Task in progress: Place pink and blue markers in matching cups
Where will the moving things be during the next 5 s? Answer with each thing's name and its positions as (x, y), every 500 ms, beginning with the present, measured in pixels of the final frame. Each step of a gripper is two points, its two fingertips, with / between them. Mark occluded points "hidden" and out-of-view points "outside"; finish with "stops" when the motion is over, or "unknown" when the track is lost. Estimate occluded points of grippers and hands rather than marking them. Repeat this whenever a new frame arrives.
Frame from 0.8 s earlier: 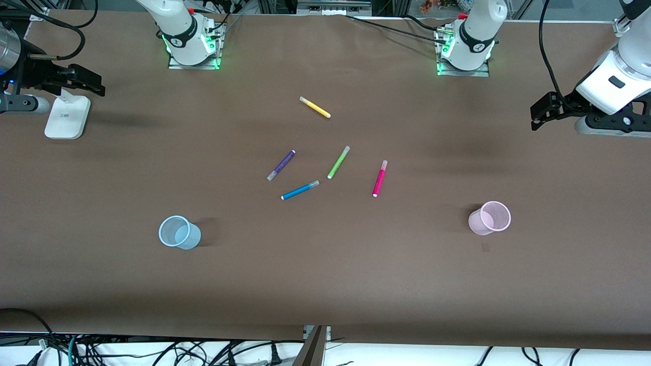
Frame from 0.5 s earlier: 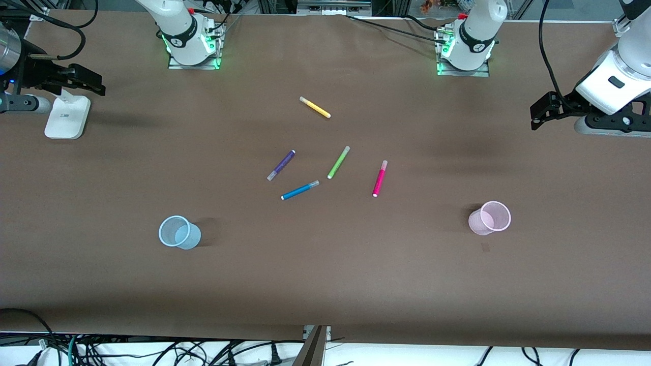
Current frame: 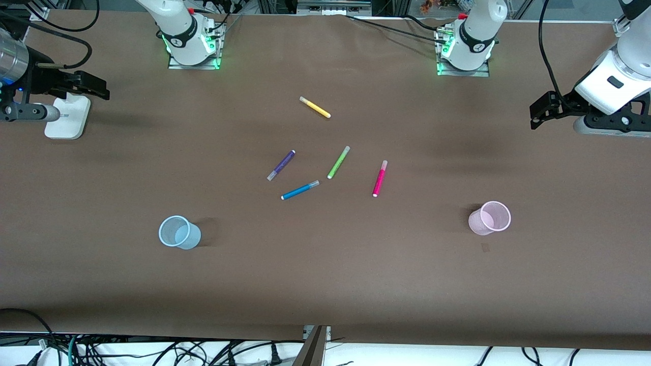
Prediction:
blue marker: (300, 190) (300, 190) (300, 190) (300, 190) (300, 190) (300, 190) (300, 190) (301, 191) (292, 193) (264, 195) (222, 201)
pink marker: (379, 179) (379, 179) (379, 179) (379, 179) (379, 179) (379, 179) (379, 179) (384, 178) (398, 178) (429, 180) (471, 190)
robot's left gripper: (533, 126)/(574, 129) (523, 117)/(563, 120) (462, 128)/(496, 136) (427, 153)/(456, 163) (388, 155)/(413, 167) (374, 155)/(396, 167) (378, 162)/(390, 169) (383, 165)/(387, 167) (400, 159)/(404, 161) (433, 156)/(439, 158) (500, 159)/(505, 162)
robot's right gripper: (66, 95)/(106, 96) (73, 100)/(111, 101) (133, 111)/(167, 125) (206, 138)/(226, 163) (263, 160)/(277, 183) (280, 171)/(293, 193) (290, 179)/(300, 200) (295, 189)/(301, 201) (291, 198)/(293, 202) (257, 197)/(260, 202) (206, 201)/(208, 206)

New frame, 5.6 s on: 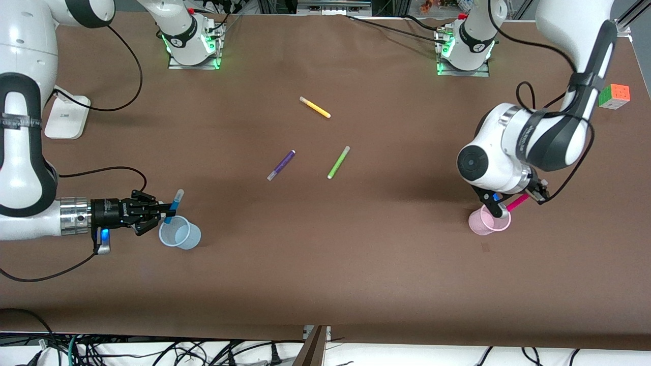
blue marker: (174, 207) (177, 211) (180, 216) (181, 231) stops
pink marker: (519, 201) (506, 211) (496, 217) stops
robot's left gripper: (538, 182)/(542, 187) (528, 191)/(532, 196) (518, 182)/(535, 205) (507, 163)/(535, 183) (517, 153)/(553, 168) (537, 135)/(578, 148) (548, 135)/(588, 138) (546, 127)/(584, 129) (527, 128)/(566, 127) stops
robot's right gripper: (174, 207)/(175, 212) (183, 211)/(184, 215) (178, 214)/(178, 219) (166, 208)/(169, 227) (117, 171)/(131, 191) (55, 99)/(87, 116) (58, 95)/(96, 109) (59, 100)/(100, 107) (61, 100)/(102, 106) (67, 90)/(108, 95) (75, 93)/(116, 94)

